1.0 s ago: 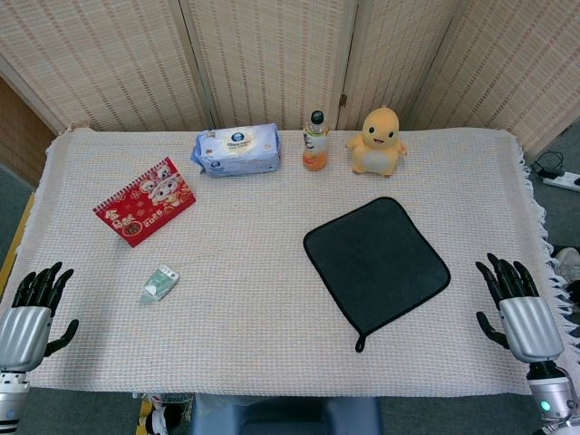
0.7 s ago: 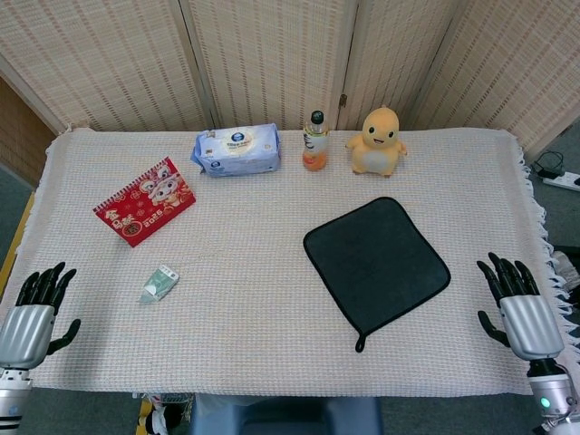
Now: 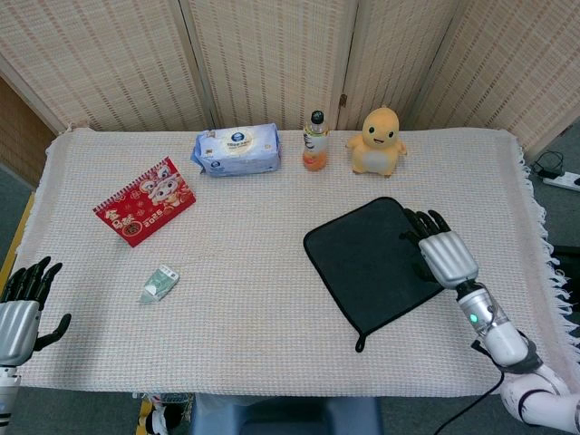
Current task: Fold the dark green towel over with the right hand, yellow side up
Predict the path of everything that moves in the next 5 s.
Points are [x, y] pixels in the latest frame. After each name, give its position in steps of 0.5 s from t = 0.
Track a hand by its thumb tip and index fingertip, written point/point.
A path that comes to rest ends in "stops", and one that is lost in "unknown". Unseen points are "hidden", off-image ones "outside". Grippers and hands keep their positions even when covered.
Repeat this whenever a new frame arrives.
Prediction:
dark green and yellow towel: [376, 265] [376, 265] [376, 265] [376, 265] [376, 264] [377, 264] [380, 267] [391, 276] [391, 282] [391, 286] [390, 287]
left robot hand: [68, 316]/[61, 266] [61, 314]/[51, 263] [58, 312]/[47, 262] [55, 311]/[43, 260] [54, 310]/[43, 259] [57, 311]/[47, 260] [61, 312]/[51, 262] [65, 315]/[59, 265] stops
right robot hand: [414, 266]/[401, 236] [367, 235]/[358, 212] [344, 225]/[338, 211] [337, 223]/[330, 214] [337, 224]/[331, 216] [342, 226]/[338, 219] [354, 240]/[351, 232] [399, 278]/[395, 271] [403, 303]/[399, 295] [391, 318]/[387, 311] [392, 319]/[387, 311]

